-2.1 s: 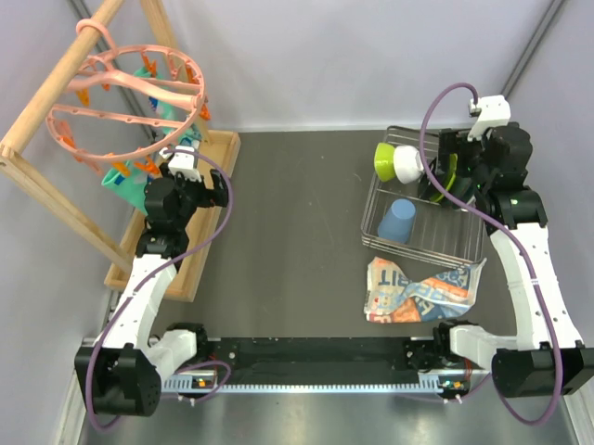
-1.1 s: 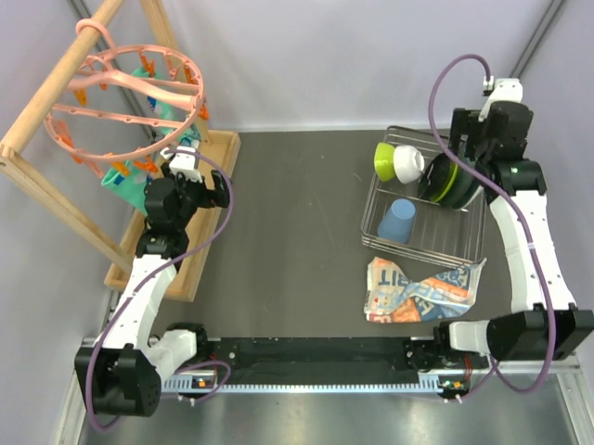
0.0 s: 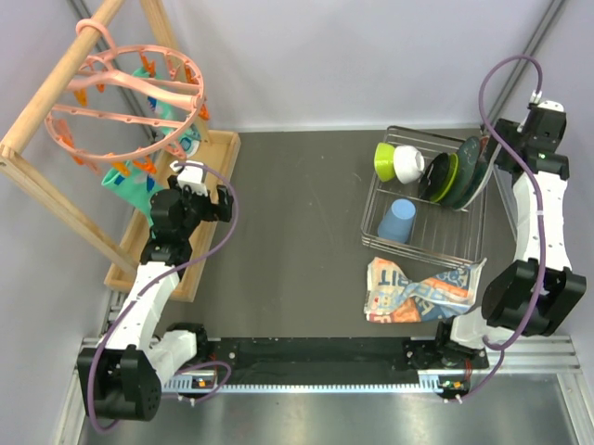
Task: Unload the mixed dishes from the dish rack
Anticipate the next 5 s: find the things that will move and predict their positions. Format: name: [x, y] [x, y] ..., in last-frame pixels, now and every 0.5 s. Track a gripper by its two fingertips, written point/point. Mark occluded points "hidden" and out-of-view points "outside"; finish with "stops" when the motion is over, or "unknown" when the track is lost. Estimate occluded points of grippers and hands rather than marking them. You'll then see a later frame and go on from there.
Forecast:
robot's right gripper: [491, 157]/[523, 167] [488, 164]/[512, 172] [483, 168]/[505, 175] [481, 171]/[501, 177] [476, 175]/[492, 180] [479, 176]/[488, 179] [481, 176]/[488, 178] [484, 178]/[489, 179] [484, 178]/[490, 179] [487, 177]/[492, 178] [495, 173]/[500, 174]

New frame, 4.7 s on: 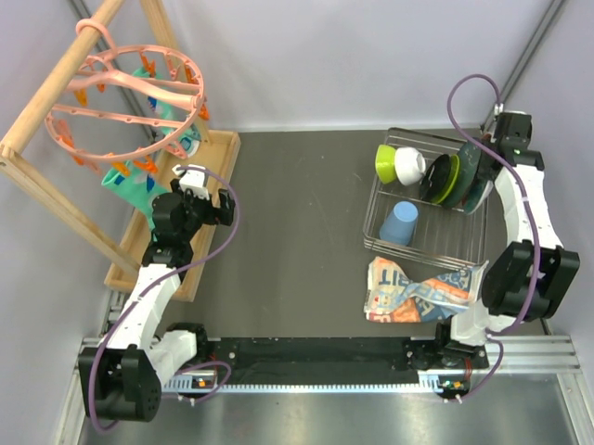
red plate with teal flower: [481, 174] [485, 170] [495, 163] [507, 149] [448, 156] [393, 174] [361, 204] [353, 217] [352, 220] [350, 221] [344, 229]
robot's left gripper: [205, 193]/[235, 199] [205, 193]/[235, 199] [203, 192]/[234, 199] [203, 187]/[234, 195] [218, 172]/[246, 187] [249, 162]/[266, 184] [302, 172]/[307, 203] [324, 194]/[323, 223] [335, 211]/[335, 221] [335, 211]/[335, 217] [329, 218]/[329, 223]
robot's right gripper: [491, 175]/[497, 176] [496, 173]/[502, 174] [508, 166]/[514, 167] [523, 152]/[529, 153] [486, 138]/[492, 138] [399, 177]/[403, 174] [368, 201]/[371, 196] [364, 208]/[366, 203] [362, 210]/[364, 205] [363, 210]/[365, 205] [358, 214]/[367, 194]

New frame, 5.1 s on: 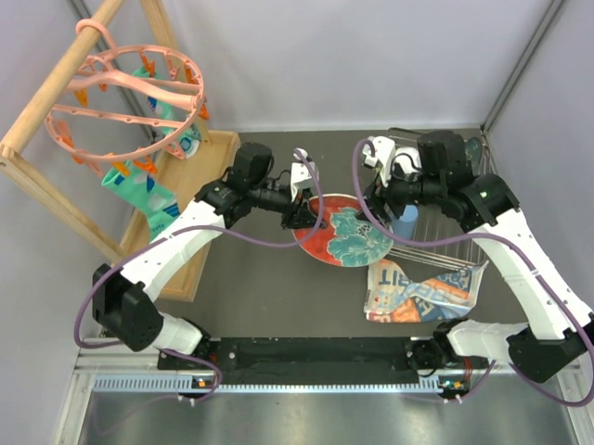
red plate with teal flower: [343, 230] [332, 215] [313, 181] [313, 173] [318, 166] [317, 162] [317, 166] [317, 169] stops
robot's left gripper: [328, 219]/[328, 225] [315, 208]/[317, 212] [290, 177]/[294, 178] [300, 180]/[303, 178] [308, 176]/[310, 174] [308, 172]/[310, 170] [308, 176]/[310, 174] [308, 180]/[310, 177] [308, 180]/[310, 176] [305, 181]/[312, 171] [299, 185]/[309, 175]
robot's right gripper: [358, 213]/[368, 191] [362, 206]/[377, 178] [372, 192]/[392, 165] [379, 192]/[400, 167] [385, 192]/[407, 168] [387, 195]/[409, 171] [387, 195]/[410, 171] [387, 195]/[410, 171] [389, 197]/[411, 173] [390, 199]/[413, 175] [396, 198]/[420, 175]

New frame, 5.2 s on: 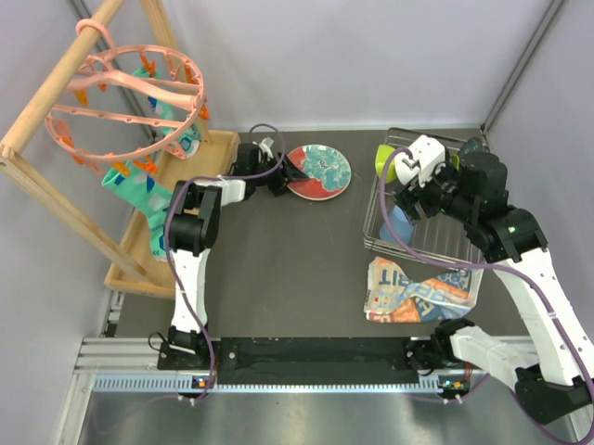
dark teal plate: [461, 173] [461, 173] hidden [461, 173] [461, 173] [461, 173] [461, 173] [463, 174] [465, 175] [467, 172] [472, 164]
robot's left gripper: [297, 186]/[308, 177] [292, 190]/[303, 182] [278, 188]/[292, 182] [264, 182]/[281, 179] [262, 183]/[279, 181] [263, 183]/[280, 182] [264, 184]/[281, 183] stops
robot's right gripper: [398, 198]/[423, 175] [412, 186]/[444, 166] [445, 167]/[481, 160] [463, 165]/[498, 166] [467, 174]/[496, 180] [460, 175]/[482, 181] [462, 173]/[477, 177] [466, 176]/[474, 178] [478, 179]/[480, 180] [478, 178]/[481, 178] [483, 166]/[486, 166]

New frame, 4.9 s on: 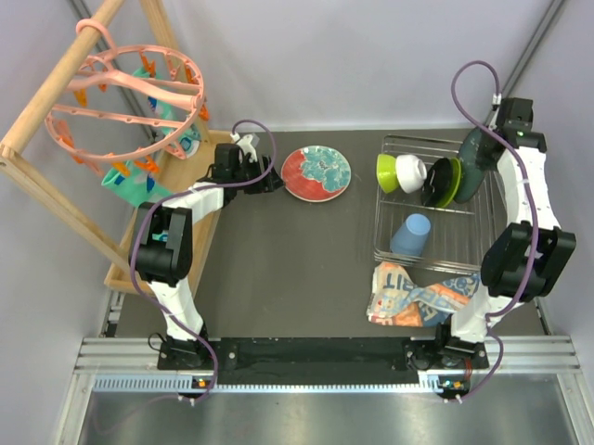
dark teal plate: [471, 165] [474, 161] [477, 159] [473, 144] [448, 140] [403, 171] [376, 196] [373, 202] [371, 205] [361, 203] [344, 187]
robot's left gripper: [268, 185]/[284, 183] [268, 185]/[284, 184] [268, 187]/[284, 185] [282, 176]/[294, 181] [317, 171]/[325, 185] [336, 165]/[344, 185] [343, 173]/[349, 196] [357, 190]/[358, 209] [358, 198]/[358, 201] [355, 205]/[355, 207] [331, 189]/[332, 190]
robot's right gripper: [483, 166]/[486, 167] [482, 163]/[485, 163] [489, 159]/[492, 159] [504, 140]/[508, 140] [463, 140]/[466, 138] [406, 178]/[408, 176] [389, 191]/[391, 190] [384, 197]/[385, 195] [384, 199]/[386, 197] [380, 201]/[390, 188] [378, 199]/[396, 177]

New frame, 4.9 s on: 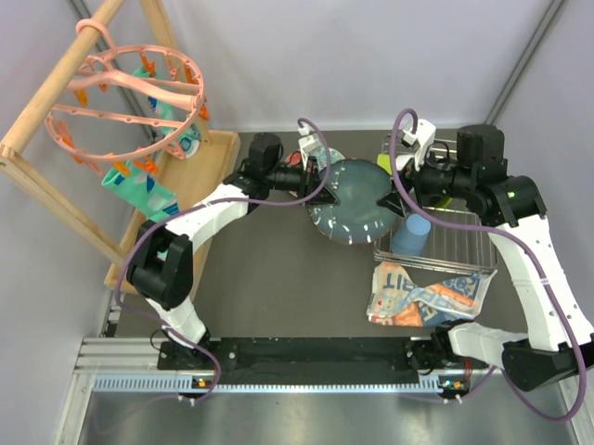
dark teal plate: [353, 201] [326, 163] [317, 154] [317, 152] [316, 157] [315, 162] [315, 166] [314, 167] stops
robot's left gripper: [339, 199]/[340, 200] [308, 160]/[310, 160] [307, 161]/[308, 160] [306, 163]/[308, 162] [306, 168]/[307, 166] [305, 172]/[306, 170] [305, 175]/[306, 173] [304, 175]/[309, 170] [302, 176]/[309, 169] [297, 180]/[306, 173] [292, 182]/[303, 175]
robot's right gripper: [378, 200]/[395, 178] [380, 199]/[398, 177] [384, 197]/[404, 175] [384, 203]/[403, 182] [386, 204]/[405, 182] [385, 205]/[405, 184] [386, 206]/[405, 185] [386, 208]/[406, 186] [387, 208]/[407, 186] [387, 210]/[407, 188] [388, 213]/[409, 191]

